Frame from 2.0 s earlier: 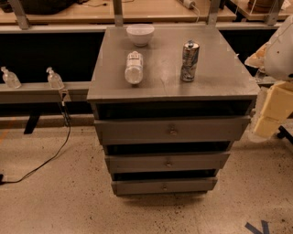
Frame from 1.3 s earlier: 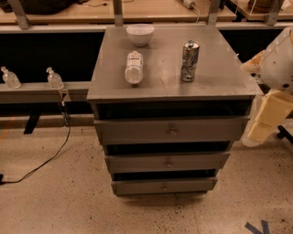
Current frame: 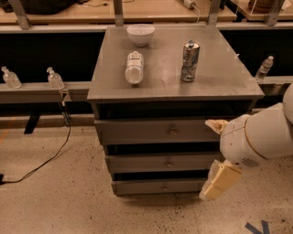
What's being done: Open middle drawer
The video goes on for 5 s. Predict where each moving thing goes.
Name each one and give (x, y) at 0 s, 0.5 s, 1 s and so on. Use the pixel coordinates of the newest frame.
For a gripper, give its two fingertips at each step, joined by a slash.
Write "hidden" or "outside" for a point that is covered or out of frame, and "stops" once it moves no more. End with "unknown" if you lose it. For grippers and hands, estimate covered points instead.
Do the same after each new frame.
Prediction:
robot gripper: (206, 122)/(202, 197) (199, 135)/(196, 204) (195, 141)/(190, 206) (192, 143)/(186, 206) (191, 145)/(185, 206) (190, 150)/(184, 206) (192, 158)/(185, 208) (192, 158)/(185, 208) (191, 156)/(187, 204) (190, 152)/(187, 196) (190, 147)/(184, 185)

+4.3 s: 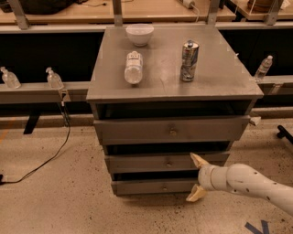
robot gripper: (190, 154)/(187, 200) (190, 149)/(185, 189) (190, 144)/(183, 177) (187, 143)/(181, 167) (184, 147)/(181, 164) (184, 148)/(181, 167) (183, 155)/(182, 180) (181, 166)/(183, 194) (179, 168)/(182, 198) (179, 165)/(182, 196) (180, 156)/(181, 188)

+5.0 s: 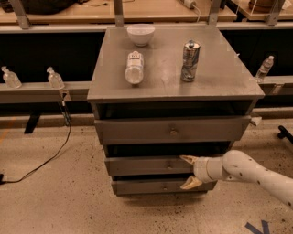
robot gripper: (180, 156)/(181, 188) (181, 155)/(180, 185) (181, 153)/(179, 182) (182, 154)/(179, 181) (181, 158)/(179, 183) (180, 161)/(179, 185) (180, 162)/(180, 190) (179, 163)/(180, 196) (178, 161)/(181, 198) (180, 163)/(181, 182) (182, 164)/(182, 167)

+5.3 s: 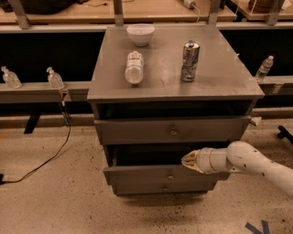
robot gripper: (182, 159)/(182, 162) (182, 156)/(182, 159) (182, 157)/(183, 159) (183, 159)/(183, 162) (184, 163)/(184, 166) (183, 161)/(184, 164) (183, 160)/(183, 163) (183, 160)/(184, 163) (186, 162)/(186, 166) (192, 151)/(188, 185) (195, 147)/(190, 192)

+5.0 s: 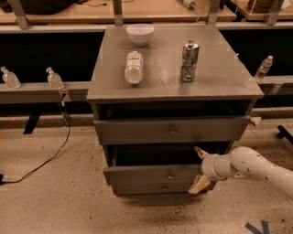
robot gripper: (195, 147)/(190, 192) (192, 157)/(188, 188) (191, 164)/(188, 190) (190, 169)/(189, 195) (190, 175)/(190, 201) (186, 173)/(187, 200) (183, 166)/(184, 192) (179, 160)/(180, 185) (179, 163)/(180, 184) (180, 164)/(181, 189) (180, 171)/(182, 195)

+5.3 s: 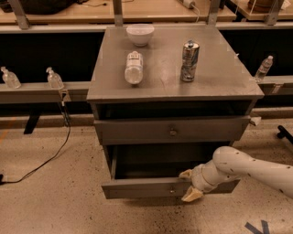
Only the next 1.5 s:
robot gripper: (179, 176)/(182, 200) (178, 183)/(182, 203) (179, 180)/(182, 198) (189, 169)/(190, 191)

